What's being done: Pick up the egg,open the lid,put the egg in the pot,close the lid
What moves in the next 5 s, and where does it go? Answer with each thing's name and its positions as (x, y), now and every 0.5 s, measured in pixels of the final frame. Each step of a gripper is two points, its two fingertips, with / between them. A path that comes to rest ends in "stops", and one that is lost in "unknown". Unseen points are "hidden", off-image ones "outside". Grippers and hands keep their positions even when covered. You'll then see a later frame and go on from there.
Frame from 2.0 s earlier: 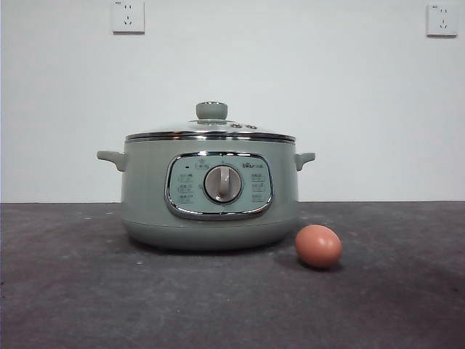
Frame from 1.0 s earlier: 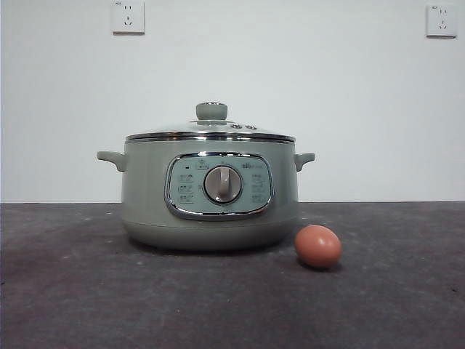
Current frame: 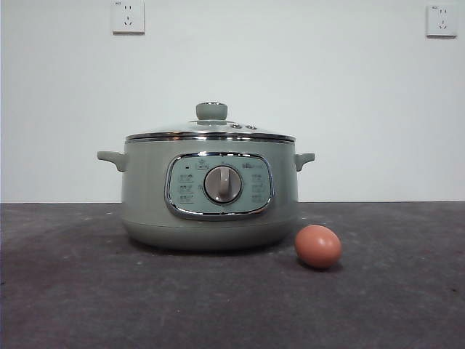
brown egg: (318, 246) (318, 246) (318, 246) (318, 246) (318, 246) (318, 246) (318, 246) (318, 246) (318, 246) (318, 229) (317, 162)
left gripper: outside outside outside (154, 23)/(191, 7) (196, 95)/(232, 83) (201, 117)/(228, 111) (197, 113)/(224, 108) outside outside outside outside
right gripper: outside outside outside outside outside outside outside (379, 48)/(441, 93) (302, 185)/(370, 200) (285, 232)/(353, 233) (291, 168)/(342, 165)

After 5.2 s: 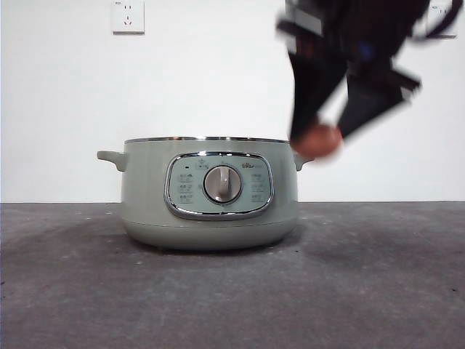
brown egg: (317, 137) (229, 37) hidden hidden hidden hidden hidden hidden hidden hidden hidden
glass pot lid with green knob: hidden hidden hidden hidden hidden hidden (154, 46) (193, 100) (202, 118) (207, 125) (209, 127)
left gripper: outside outside outside outside outside outside outside (183, 87)/(210, 80) (193, 107)/(219, 101) (199, 116)/(225, 111) (200, 119)/(227, 114)
right gripper: (293, 144)/(338, 140) (209, 58)/(241, 69) (203, 168)/(235, 171) (198, 163)/(238, 167) (193, 96)/(243, 103) outside outside outside outside outside outside

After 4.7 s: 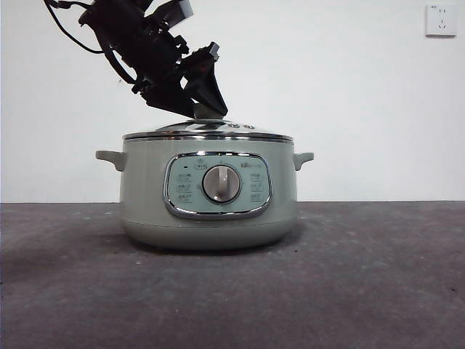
left gripper: (200, 119)/(227, 114) (200, 119)/(227, 114) (193, 98)/(227, 85) outside outside outside outside outside outside outside outside

